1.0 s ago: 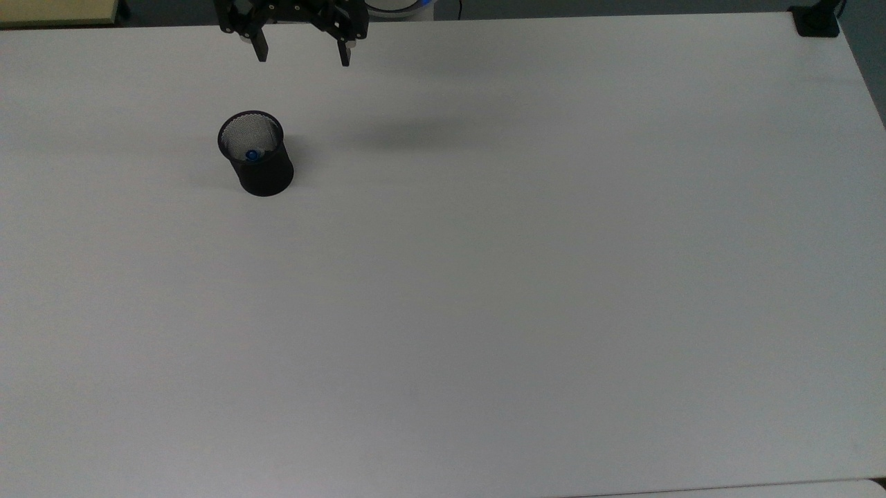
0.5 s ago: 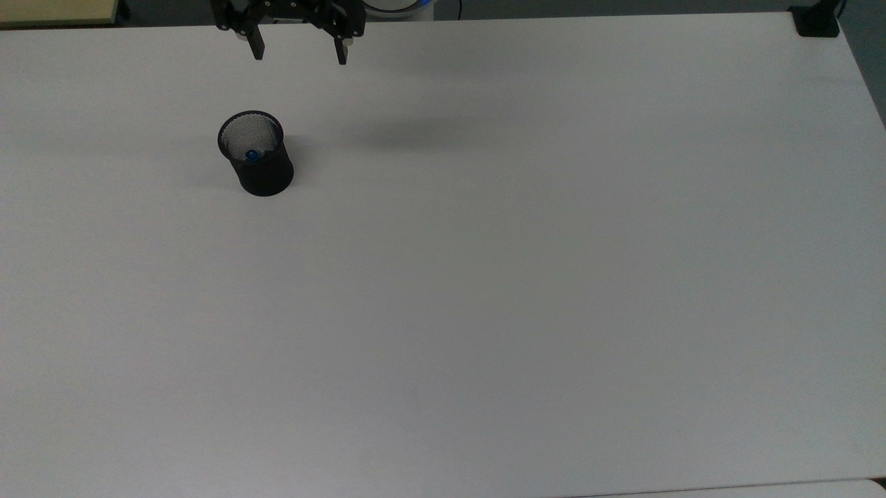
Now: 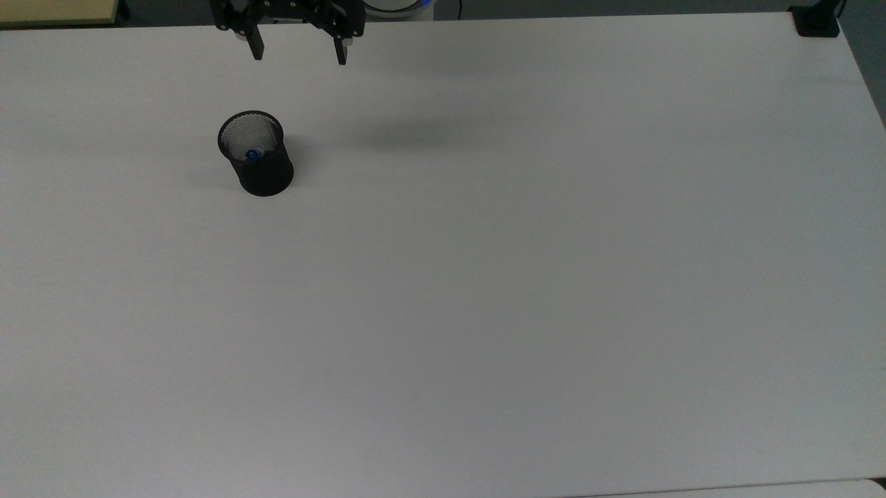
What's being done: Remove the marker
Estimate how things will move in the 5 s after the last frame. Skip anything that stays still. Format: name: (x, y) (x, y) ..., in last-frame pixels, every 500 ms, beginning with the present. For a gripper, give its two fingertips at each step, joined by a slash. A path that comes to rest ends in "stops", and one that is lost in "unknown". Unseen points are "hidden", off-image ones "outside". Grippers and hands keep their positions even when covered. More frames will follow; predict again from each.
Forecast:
gripper: (264, 54)/(340, 59) (264, 55)/(339, 59) (248, 55)/(324, 55) (264, 72)/(339, 68) (337, 112)/(403, 101) (303, 114)/(368, 105) (221, 112)/(279, 104) (227, 150)/(273, 143) (249, 169)/(265, 166) (243, 166)/(260, 163) (229, 161)/(270, 153)

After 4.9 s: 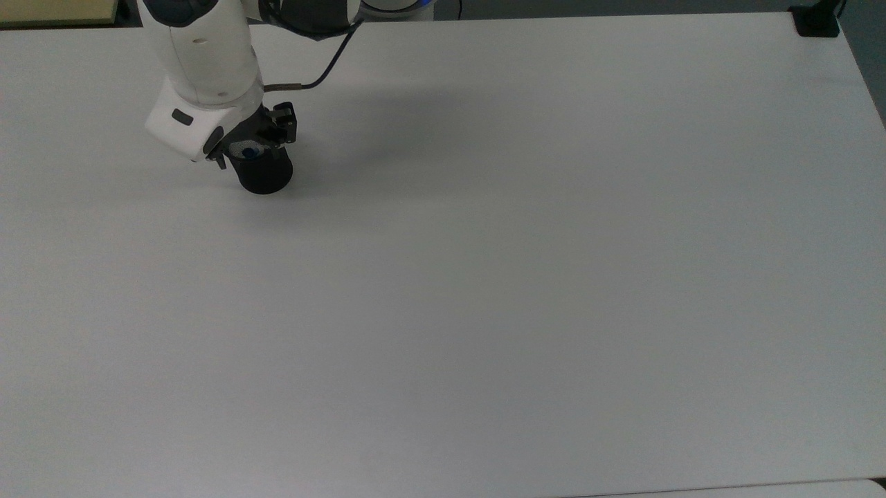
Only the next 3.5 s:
blue-capped marker: (255, 162) (254, 159) (241, 135) (234, 94) (338, 107) hidden hidden (425, 190)
gripper: (226, 164)/(273, 156) (240, 156)/(260, 152) (238, 145)/(251, 143) (206, 65)/(221, 63) (329, 88)/(343, 84) (406, 148)/(418, 145) (415, 166)/(431, 163) (408, 179)/(439, 172)

